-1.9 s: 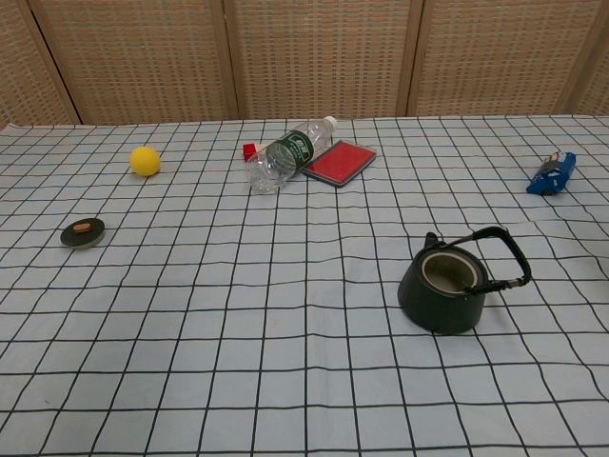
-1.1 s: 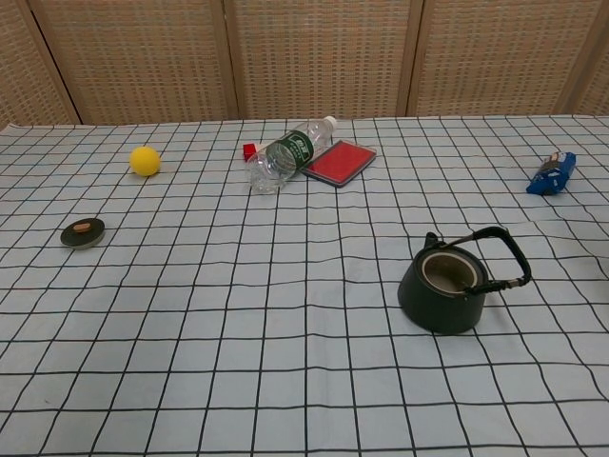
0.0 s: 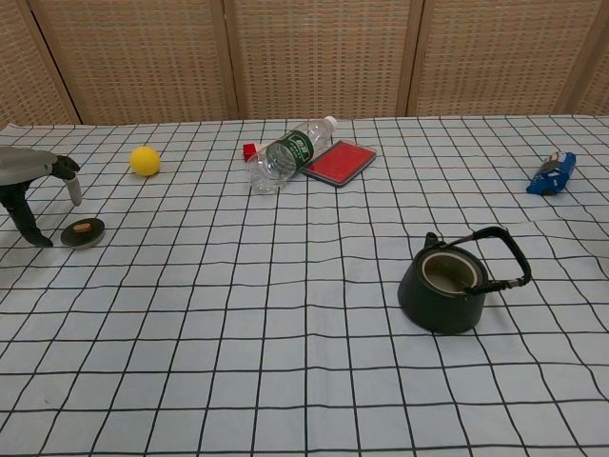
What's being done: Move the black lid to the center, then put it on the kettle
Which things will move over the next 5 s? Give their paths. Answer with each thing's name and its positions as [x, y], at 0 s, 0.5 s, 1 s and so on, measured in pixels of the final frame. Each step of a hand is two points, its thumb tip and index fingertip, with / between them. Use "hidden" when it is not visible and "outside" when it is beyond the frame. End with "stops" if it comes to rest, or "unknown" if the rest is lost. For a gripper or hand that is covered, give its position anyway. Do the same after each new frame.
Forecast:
black lid: [83, 233] [83, 233] [87, 227] [132, 208] [213, 226] [253, 240] [267, 248] stops
left robot hand: [51, 245]/[78, 204] [80, 252]/[105, 216] [82, 241]/[105, 211] [124, 226]/[148, 194] [205, 243]/[229, 211] [239, 253]/[274, 197] [176, 248]/[218, 165] [18, 239]/[56, 140] outside outside outside
right robot hand: outside outside outside outside outside outside outside outside outside [317, 244]/[290, 175] [282, 256]/[261, 193]

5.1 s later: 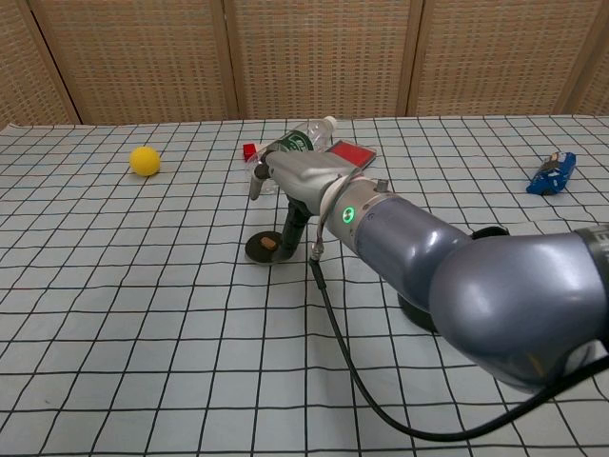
black lid: [267, 248] [267, 248] [267, 248] [268, 246] [272, 241] [286, 225] [355, 218] [422, 237] [440, 241] [450, 252] [451, 264]
right robot hand: [273, 259]/[253, 198] [275, 268]/[257, 219] [274, 273]/[257, 227] [274, 271]/[260, 230] [278, 264]/[264, 224] [293, 249]/[277, 207] [362, 244]/[341, 198] [429, 264]/[405, 218] [448, 268]/[423, 222] [457, 278]/[431, 229] [462, 287]/[426, 229]

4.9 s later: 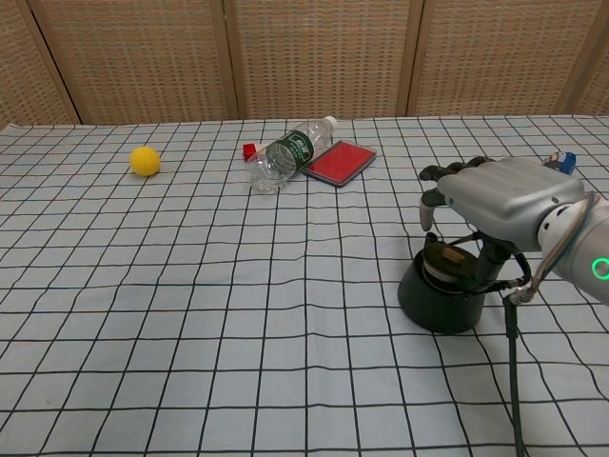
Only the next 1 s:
right robot hand: [460, 284]/[425, 229] [473, 298]/[429, 227] [503, 275]/[454, 189]

